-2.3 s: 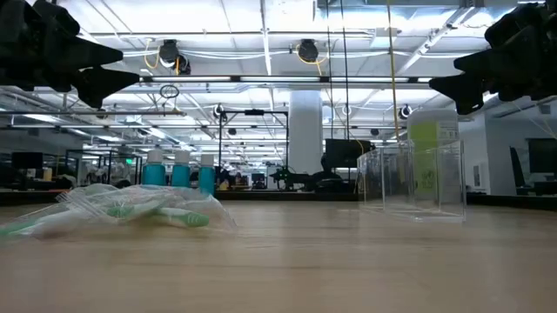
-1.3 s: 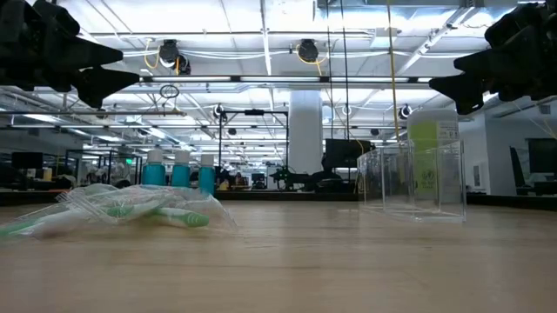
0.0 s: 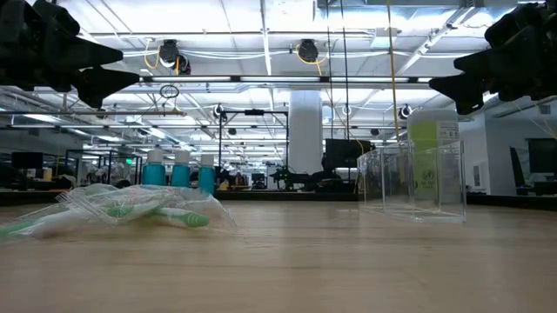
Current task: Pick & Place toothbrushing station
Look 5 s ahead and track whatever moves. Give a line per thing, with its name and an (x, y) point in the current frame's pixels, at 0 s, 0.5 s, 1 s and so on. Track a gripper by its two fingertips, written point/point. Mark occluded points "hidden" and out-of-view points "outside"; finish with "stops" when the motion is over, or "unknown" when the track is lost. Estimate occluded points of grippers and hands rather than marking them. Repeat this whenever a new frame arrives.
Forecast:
robot's left gripper: (140, 77)/(121, 56) (140, 77)/(121, 56) (139, 77)/(121, 56) (140, 77)/(121, 56) (140, 76)/(122, 56) (140, 77)/(122, 53) (139, 107)/(129, 90) (147, 142)/(154, 141) (157, 150)/(169, 151) stops
robot's right gripper: (455, 68)/(432, 86) (455, 69)/(432, 86) (455, 68)/(432, 86) (455, 68)/(432, 86) (454, 66)/(433, 89) (449, 53)/(431, 83) (448, 54)/(430, 83) (439, 62)/(426, 87) stops

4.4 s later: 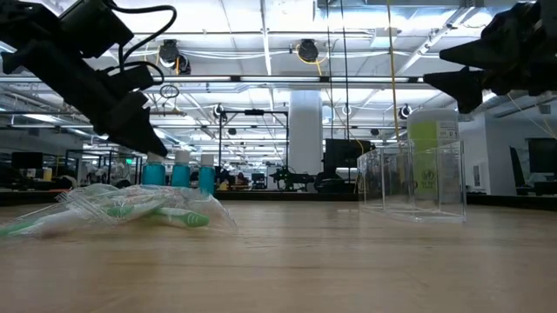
small blue mouthwash bottle: (154, 174) (154, 174) (154, 174) (154, 174) (154, 174) (154, 174) (154, 174) (154, 174) (155, 173) (155, 173) (160, 163)
robot's left gripper: (159, 153)/(169, 153) (158, 153)/(169, 152) (159, 155)/(166, 154) (145, 165)/(153, 165) (130, 189)/(137, 188) (138, 183)/(146, 183) (146, 185)/(153, 184) (148, 185)/(157, 185) (156, 179)/(164, 179) (157, 182)/(162, 182) (170, 167)/(173, 166)

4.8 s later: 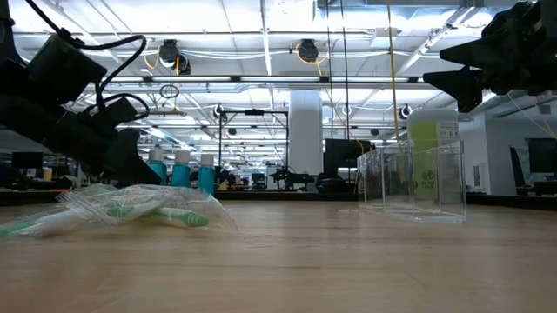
small blue mouthwash bottle: (156, 172) (166, 150) (195, 119) (262, 105) (315, 105) (324, 106) (323, 107) (322, 108) (322, 108) (328, 102) (351, 84)
small blue mouthwash bottle: (181, 175) (195, 188) (200, 194) stops
robot's left gripper: (161, 179)/(163, 179) (174, 152)/(177, 150) (197, 126)/(199, 124) (264, 108)/(265, 106) (325, 111)/(326, 109) (325, 112)/(327, 110) (325, 113)/(327, 111) (325, 113)/(327, 112) (325, 114)/(326, 112) (327, 108)/(330, 106) (316, 78)/(325, 63)
robot's right gripper: (440, 60)/(425, 80) (440, 60)/(425, 80) (440, 54)/(425, 75) (420, 68)/(408, 86) (373, 61)/(363, 73) (332, 64)/(327, 75) (323, 82)/(321, 92) (318, 76)/(317, 82) (321, 80)/(319, 86) (327, 76)/(326, 81) (359, 52)/(357, 58)

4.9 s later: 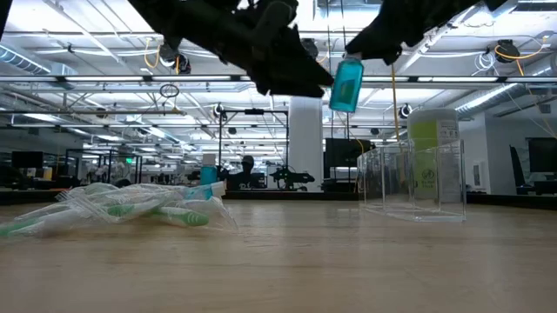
small blue mouthwash bottle: (348, 77) (363, 112) (379, 146) (391, 173) stops
robot's left gripper: (322, 92)/(331, 80) (275, 49)/(281, 30) (260, 59)/(270, 43) (260, 59)/(270, 42) (259, 59)/(270, 43) (254, 73)/(264, 58) (188, 142)/(198, 144) (186, 174)/(190, 180) (188, 197)/(191, 208) (189, 202)/(190, 207) (191, 201)/(192, 204)
robot's right gripper: (349, 50)/(347, 55) (379, 92)/(378, 97) (382, 123)/(381, 127) (380, 145)/(378, 147) (381, 144)/(377, 148) (378, 90)/(373, 100) (380, 63)/(373, 75) stops

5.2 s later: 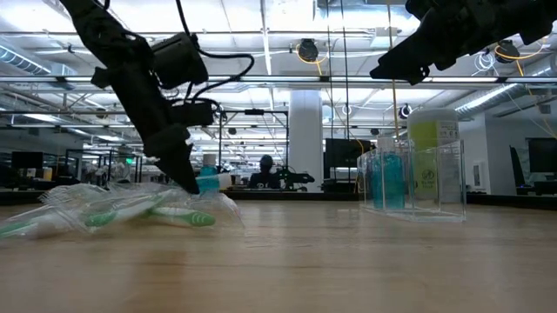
small blue mouthwash bottle: (205, 184) (215, 103) (223, 47) (228, 80) (233, 79) (234, 77) (235, 75) (236, 72) (237, 68) (239, 64) (245, 68)
wrapped orange toothbrush: (158, 197) (172, 151) (186, 122) (193, 150) (198, 154) (195, 153) (196, 152) (197, 150) (199, 147) (202, 146) (206, 150)
wrapped green toothbrush: (88, 217) (88, 217) (86, 218) (77, 218) (70, 217) stops
wrapped green toothbrush: (161, 212) (161, 212) (157, 213) (139, 217) (127, 218) stops
robot's left gripper: (197, 190)/(198, 192) (211, 117)/(211, 110) (228, 54)/(223, 39) (234, 96)/(230, 88) (236, 93)/(232, 86) (236, 93)/(233, 85) (236, 92)/(233, 84) (240, 83)/(236, 74) (240, 83)/(236, 73) (240, 83)/(236, 73) (244, 78)/(241, 68)
robot's right gripper: (379, 61)/(372, 72) (378, 60)/(371, 71) (356, 48)/(350, 59) (338, 50)/(334, 59) (336, 39)/(332, 48) (299, 34)/(297, 46) (264, 32)/(265, 52) (265, 42)/(265, 59) (260, 33)/(260, 49) (260, 36)/(260, 49) (260, 38)/(260, 50)

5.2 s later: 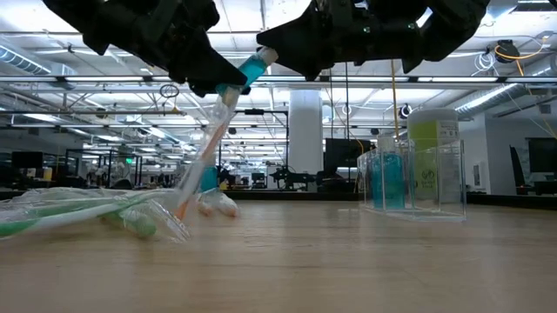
small blue mouthwash bottle: (248, 72) (250, 69) (249, 69) (249, 70) (248, 73) (266, 57) (329, 59) (388, 99) (402, 112) (416, 124) (420, 138)
wrapped orange toothbrush: (207, 154) (215, 152) (215, 152) (215, 152) (212, 199) (217, 212) stops
robot's left gripper: (250, 88)/(247, 80) (251, 85)/(248, 77) (250, 87)/(247, 79) (250, 87)/(247, 80) (250, 89)/(250, 76) (247, 70)/(246, 43) (245, 73)/(245, 47) stops
robot's right gripper: (260, 38)/(260, 50) (261, 48)/(261, 59) (261, 48)/(261, 57) (261, 49)/(261, 55) (261, 49)/(261, 55) (275, 31)/(274, 38) (348, 18)/(343, 26) (389, 72)/(386, 76) (404, 80)/(401, 84) (412, 100)/(408, 104) (417, 114)/(413, 118)

